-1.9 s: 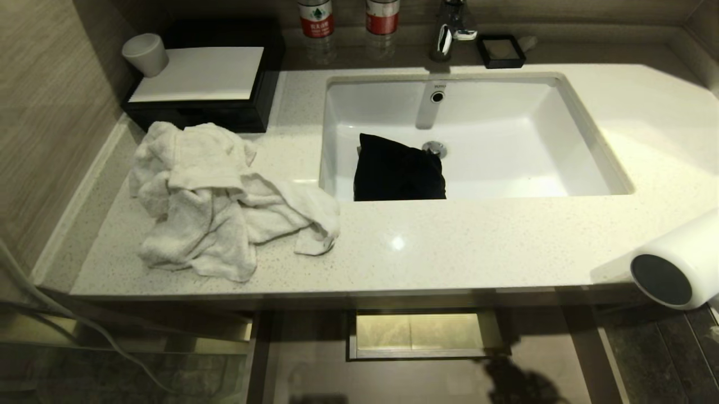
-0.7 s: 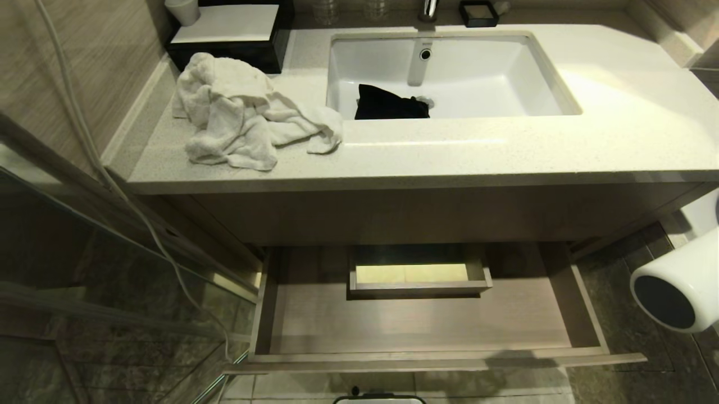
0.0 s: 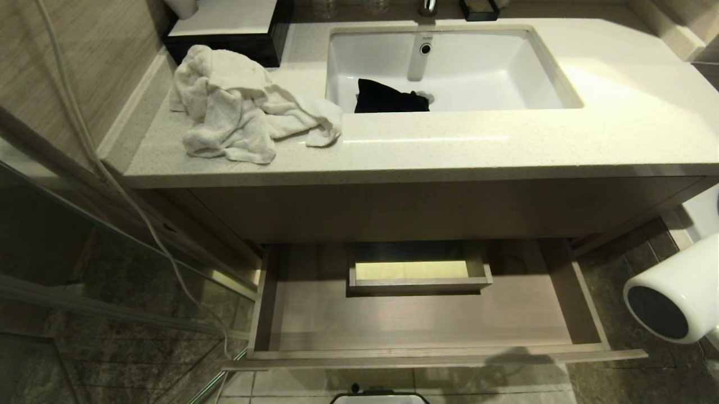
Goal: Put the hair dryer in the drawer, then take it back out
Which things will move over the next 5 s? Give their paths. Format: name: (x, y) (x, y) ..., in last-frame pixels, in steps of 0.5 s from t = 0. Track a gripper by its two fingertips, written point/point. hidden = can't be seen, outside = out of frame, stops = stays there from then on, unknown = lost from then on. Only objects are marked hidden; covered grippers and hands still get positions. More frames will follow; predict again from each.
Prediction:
white hair dryer: (691, 305) (689, 312) (686, 313) (686, 315) (683, 320) (667, 310) (651, 299) (636, 289) (633, 284) (630, 278) (626, 270)
wooden drawer: (425, 301) (427, 298) (427, 294) (402, 288) (388, 286) (388, 286) (388, 286) (387, 286) (384, 282) (380, 278) (376, 275)
robot's right gripper: (716, 373)/outside (713, 380)/outside (708, 383)/outside (705, 388)/outside (700, 390)/outside (694, 386)/(716, 366) (671, 341)/(692, 330) (632, 322)/(650, 312) (624, 321)/(641, 310) (624, 323)/(641, 311) (618, 297)/(635, 286)

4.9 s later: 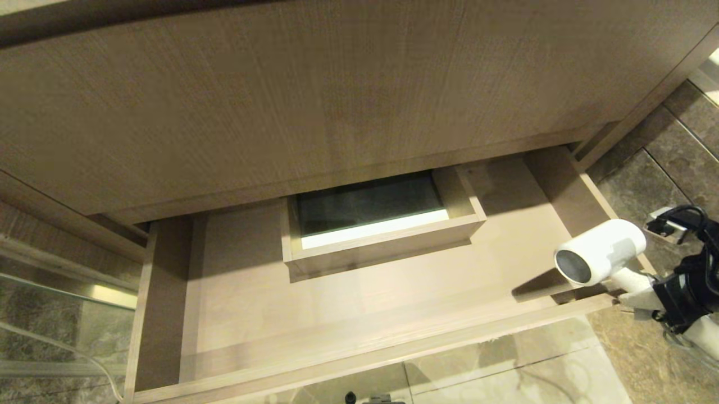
white hair dryer: (627, 274) (622, 242) (621, 255) (605, 233) (582, 223) (561, 219) (537, 215) (526, 218) stops
robot's right gripper: (619, 302)/(637, 292) (606, 256)/(623, 247) (605, 267)/(621, 258) (588, 241)/(604, 231) (562, 231)/(576, 221) (543, 222)/(556, 213) (527, 222)/(539, 214) (508, 222)/(526, 210) (512, 216)/(540, 200) (550, 216)/(574, 205) (635, 255)/(636, 255)

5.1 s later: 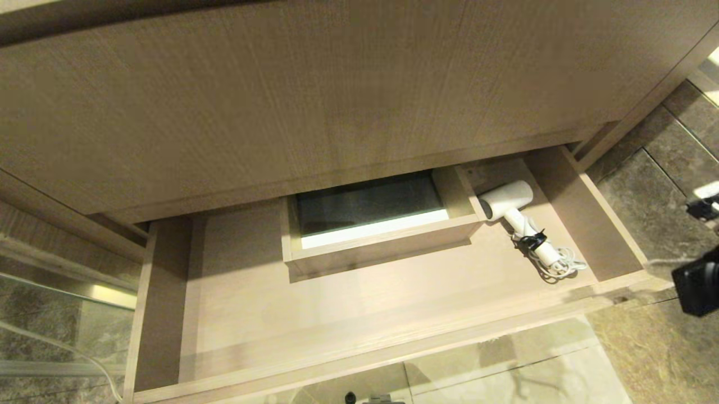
white hair dryer: (524, 222) (524, 222) (524, 222) (524, 222) (524, 222) (524, 222) (523, 221) (521, 218) (510, 200) (491, 166) hidden
wooden drawer: (376, 276) (376, 276) (376, 276) (376, 276) (376, 276) (376, 276) (376, 275) (376, 272) (372, 249) (366, 212) (363, 195)
robot's right gripper: (649, 269)/(650, 269) outside outside outside (675, 355)/(676, 354) (651, 319)/(652, 319) (646, 319)/(647, 318) (629, 308)/(630, 308) (606, 257)/(608, 257) (585, 181)/(586, 181) (603, 223)/(605, 223)

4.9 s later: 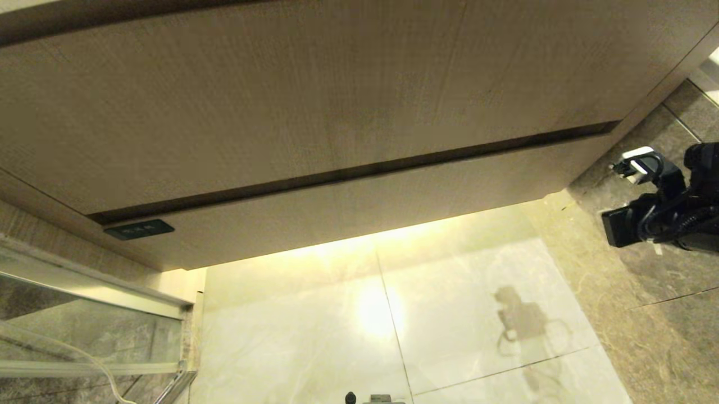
wooden drawer: (363, 195) (362, 193) (362, 192) (362, 192) (362, 192) (362, 192) (362, 192) (370, 192) (447, 195) stops
robot's right gripper: (599, 215)/(600, 215) (661, 277)/(662, 277) outside outside outside stops

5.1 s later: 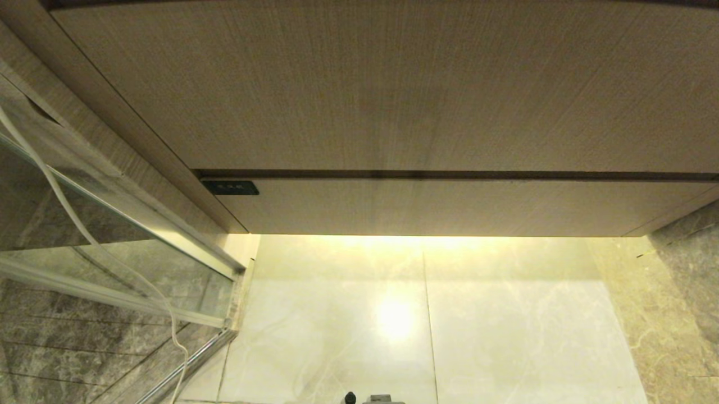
robot's right gripper: outside outside (599, 312)/(607, 298) (531, 289)/(539, 247) (510, 243)/(529, 193) (509, 240)/(529, 185) (501, 236)/(521, 182) (500, 230)/(518, 179) (499, 228)/(518, 178) (507, 239)/(524, 190) (519, 252)/(536, 204)

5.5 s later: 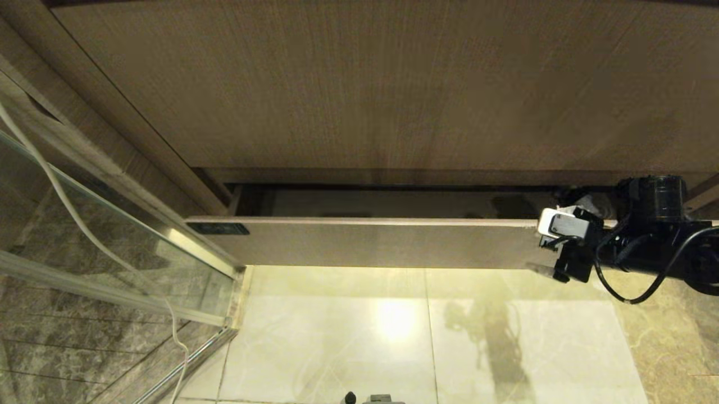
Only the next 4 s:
white hair dryer: (570, 191) (579, 213) (578, 210) (582, 218) (588, 227) (593, 236) (597, 243) stops
wooden drawer: (449, 214) (452, 233) (452, 230) (453, 237) (454, 245) (454, 253) (456, 259) stops
robot's right gripper: (527, 271)/(542, 221) (531, 279)/(545, 228) (550, 294)/(563, 238) (591, 290)/(610, 231) (683, 293)/(698, 276) (693, 270)/(695, 269) (660, 246)/(662, 246) (640, 237)/(642, 237) (600, 245)/(634, 244)

